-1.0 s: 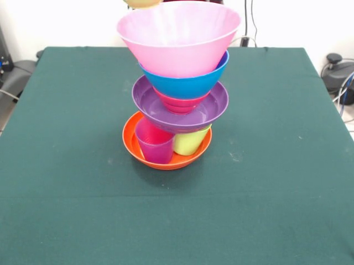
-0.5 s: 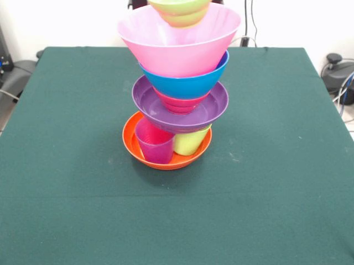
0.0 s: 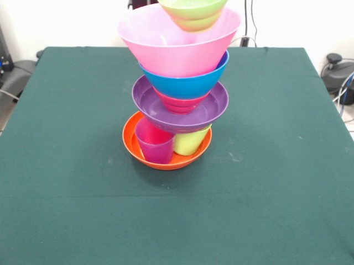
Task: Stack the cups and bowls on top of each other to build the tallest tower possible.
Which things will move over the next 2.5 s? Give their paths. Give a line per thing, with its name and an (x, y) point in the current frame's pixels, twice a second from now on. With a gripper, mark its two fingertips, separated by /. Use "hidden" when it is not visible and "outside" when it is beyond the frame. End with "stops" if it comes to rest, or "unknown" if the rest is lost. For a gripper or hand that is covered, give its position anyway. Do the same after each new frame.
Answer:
small green bowl: (192, 7) (187, 6) (180, 12) (185, 36) hidden (308, 57)
large pink bowl: (179, 38) (179, 38) (179, 38) (185, 37) (219, 34) (269, 43)
blue bowl: (184, 71) (184, 71) (184, 71) (189, 70) (214, 68) (246, 85)
small red bowl: (181, 95) (181, 95) (181, 95) (184, 94) (201, 88) (216, 97)
purple plate: (180, 101) (180, 101) (180, 101) (183, 99) (200, 92) (214, 101)
magenta cup: (155, 139) (155, 139) (155, 139) (156, 139) (155, 138) (148, 138)
orange cup: hidden hidden hidden hidden (166, 109) (159, 113)
gripper: outside outside outside (225, 4)/outside (216, 3)/outside (208, 2)/outside

